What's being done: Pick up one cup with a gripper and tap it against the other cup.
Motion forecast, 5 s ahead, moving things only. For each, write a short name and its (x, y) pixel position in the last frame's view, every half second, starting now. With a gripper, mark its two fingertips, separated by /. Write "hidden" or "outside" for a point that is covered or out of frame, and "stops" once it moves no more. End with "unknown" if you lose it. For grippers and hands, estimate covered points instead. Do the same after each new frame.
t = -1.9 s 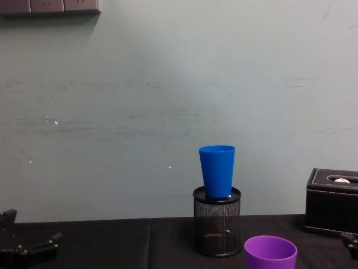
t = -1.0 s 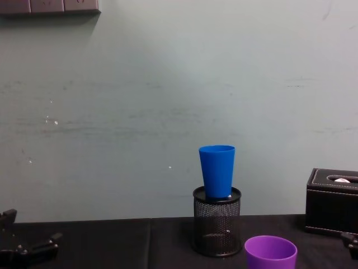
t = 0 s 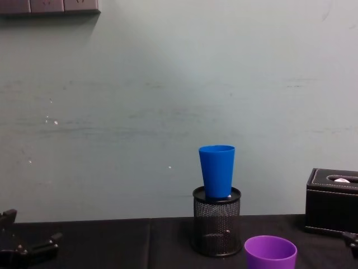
robot's right gripper: (348, 239)/outside (345, 237)/outside (332, 247)/outside (317, 258)/(356, 237) (301, 266)/(339, 245) outside/(319, 249) outside/(306, 248) outside/(295, 247) outside/(287, 249) outside/(281, 247) outside/(281, 247)

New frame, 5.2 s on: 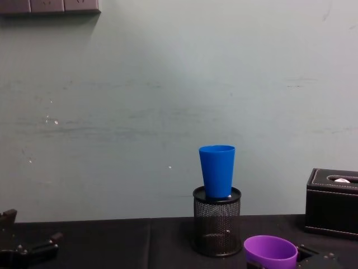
purple plastic cup: (270, 267) (270, 267) (270, 267) (270, 264) (267, 249) (266, 223) (265, 187) (264, 174) (260, 171) stops
robot's right gripper: (249, 267)/(277, 249) (250, 266)/(276, 249) (250, 266)/(276, 249) (251, 263)/(277, 247) (248, 248)/(275, 233) (246, 217)/(273, 204) (244, 176)/(271, 166) (245, 162)/(272, 154) (241, 162)/(269, 154) (242, 161)/(272, 153) (242, 160)/(272, 152)

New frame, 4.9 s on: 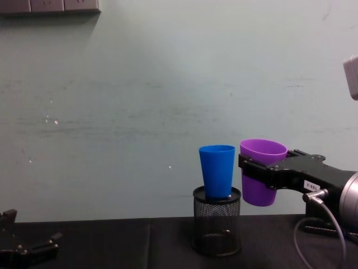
purple plastic cup: (262, 170) (261, 170) (251, 160) (244, 157) (240, 155) (237, 156) (236, 157) (236, 157) (243, 160) (249, 161) (252, 165)
robot's right gripper: (242, 160)/(272, 152) (241, 160)/(271, 152) (232, 149)/(261, 143) (227, 146)/(255, 141) (222, 144)/(251, 139) (220, 145)/(248, 141) (218, 143)/(246, 139) (217, 145)/(245, 141) (225, 149)/(253, 144) (230, 150)/(259, 144) (233, 153)/(262, 147)

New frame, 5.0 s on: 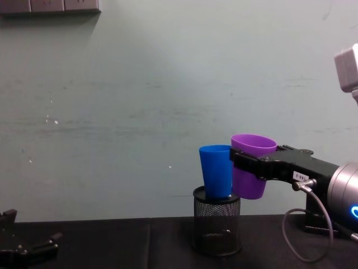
purple plastic cup: (252, 165) (251, 164) (251, 164) (258, 167) (269, 171) (278, 183) (281, 204) (281, 223) (281, 241) (283, 257) (284, 264)
robot's right gripper: (233, 153)/(262, 147) (233, 153)/(261, 147) (232, 152)/(261, 146) (231, 152)/(260, 145) (244, 155)/(273, 148) (258, 169)/(288, 162) (258, 191)/(287, 182) (258, 208)/(288, 199) (260, 229)/(289, 217) (260, 252)/(289, 238) (263, 259)/(292, 246)

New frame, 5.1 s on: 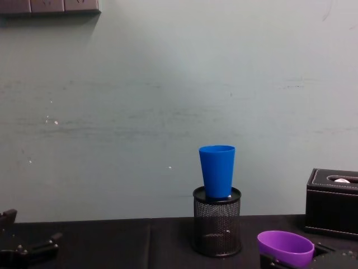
purple plastic cup: (285, 265) (283, 267) (278, 268) stops
robot's right gripper: (263, 259)/(291, 246) (262, 263)/(290, 249) (257, 266)/(285, 252) (256, 266)/(284, 252) outside/(290, 250) (252, 261)/(290, 242) (253, 241)/(292, 222) (253, 239)/(292, 220) (266, 229)/(306, 216) (289, 217)/(333, 210) (305, 221)/(353, 215)

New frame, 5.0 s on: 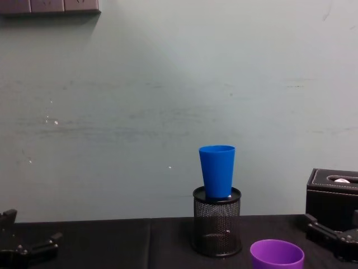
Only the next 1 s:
robot's right gripper: (305, 221)/(353, 215) (313, 228)/outside (315, 243)/outside

